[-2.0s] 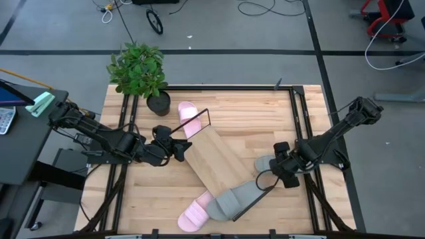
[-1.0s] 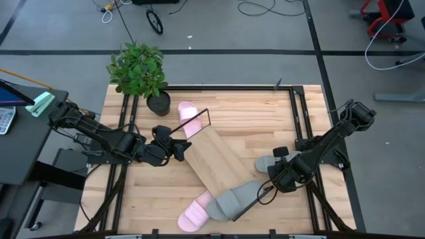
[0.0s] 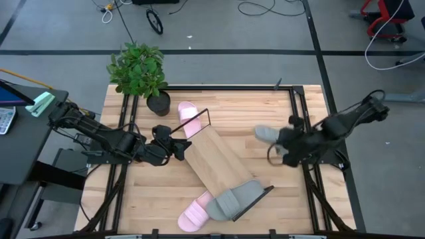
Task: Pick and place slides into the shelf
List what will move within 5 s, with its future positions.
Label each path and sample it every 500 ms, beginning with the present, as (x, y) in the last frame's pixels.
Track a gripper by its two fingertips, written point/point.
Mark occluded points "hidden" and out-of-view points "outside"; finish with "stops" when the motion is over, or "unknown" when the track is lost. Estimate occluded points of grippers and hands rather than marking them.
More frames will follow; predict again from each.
gray slide sandal: (276, 141) (263, 119) (250, 118) (242, 122) (239, 119) (234, 114) (232, 116) (230, 119) (230, 129) (230, 139) (224, 154)
robot's left gripper: (187, 140)/(191, 142) (190, 137)/(194, 139) (196, 133)/(199, 137) (194, 128)/(198, 133) (196, 123)/(201, 135) (213, 120)/(219, 134) (223, 113)/(229, 125) (221, 121)/(222, 122) (220, 124)/(220, 125) (221, 136)/(222, 136) (214, 153)/(214, 154)
robot's right gripper: (276, 142)/(276, 142) (267, 111)/(267, 111) (259, 108)/(259, 108) (257, 115)/(257, 115) (250, 111)/(250, 111) (247, 106)/(247, 106) (244, 108)/(244, 108) (243, 111)/(242, 110) (248, 112)/(247, 110) (256, 136)/(256, 129) (256, 140)/(256, 134)

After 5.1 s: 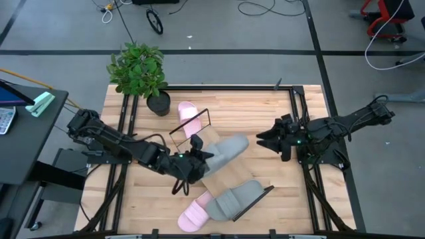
gray slide sandal: (222, 157) (220, 157) (222, 168) (223, 174) (224, 180) stops
robot's left gripper: (213, 155)/(213, 155) (214, 159)/(214, 159) (217, 172)/(217, 172) (218, 179)/(217, 180) (218, 183)/(218, 184) (218, 183)/(217, 183) (217, 179)/(217, 179) (217, 181)/(217, 181) (219, 182)/(218, 184) (220, 183)/(217, 188) (219, 182)/(215, 190)
robot's right gripper: (257, 143)/(256, 137) (260, 158)/(259, 152) stops

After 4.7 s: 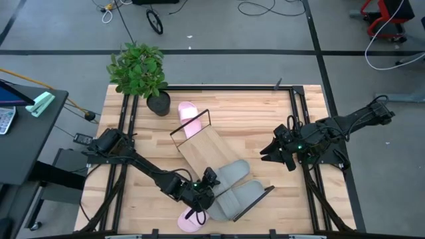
robot's left gripper: (219, 182)/(216, 189) (217, 181)/(214, 189) (209, 182)/(206, 190) (189, 200)/(185, 209) (189, 213)/(184, 222) (194, 214)/(188, 223) (195, 212)/(190, 221) (194, 214)/(189, 222) (196, 210)/(192, 216) (194, 212)/(193, 214) (187, 214)/(186, 217)

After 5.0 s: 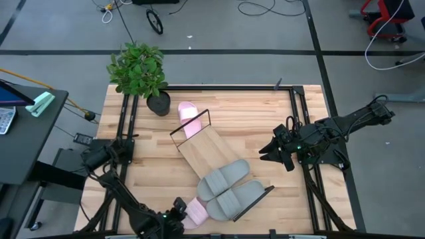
pink slide sandal: (197, 209) (197, 209) (198, 209) (190, 210) (181, 212) (171, 211) (166, 215) (166, 219) (166, 219) (175, 197) (195, 140)
robot's left gripper: (187, 214)/(186, 217) (189, 207)/(186, 214) (193, 207)/(191, 213) (183, 213)/(183, 214) (163, 221)/(163, 222) (151, 217)/(151, 217) (148, 223)/(148, 223) (159, 222)/(159, 223) (164, 212)/(164, 212) (169, 185)/(169, 186) (187, 130)/(187, 130)

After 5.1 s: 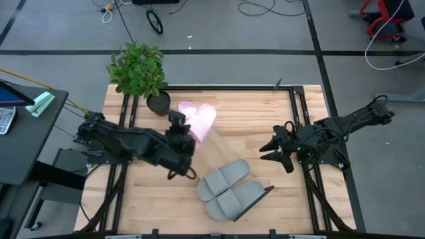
pink slide sandal: (199, 129) (202, 139) (205, 148) (207, 156) (207, 157) (207, 157) (204, 157) (205, 160) (204, 163) (200, 161) (202, 165)
robot's left gripper: (189, 127)/(189, 127) (197, 151)/(197, 152) (197, 155)/(197, 155) (197, 156)/(197, 156) (197, 156)/(197, 157) (196, 156)/(196, 156) (194, 157)/(194, 158) (196, 161)/(196, 161) (192, 164)/(192, 164) (188, 162)/(188, 162) (189, 166)/(189, 166)

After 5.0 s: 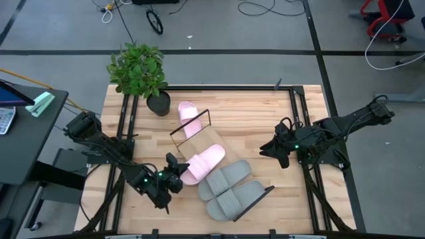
pink slide sandal: (202, 165) (203, 163) (204, 162) (206, 162) (207, 161) (207, 161) (207, 162) (209, 162) (211, 161) (211, 159) (214, 152)
robot's left gripper: (189, 166)/(189, 166) (189, 162)/(189, 162) (191, 163)/(191, 163) (193, 163)/(192, 164) (193, 162)/(192, 165) (190, 161)/(190, 164) (193, 162)/(192, 166) (193, 161)/(193, 162) (197, 160)/(197, 160) (198, 157)/(198, 157) (196, 148)/(196, 148)

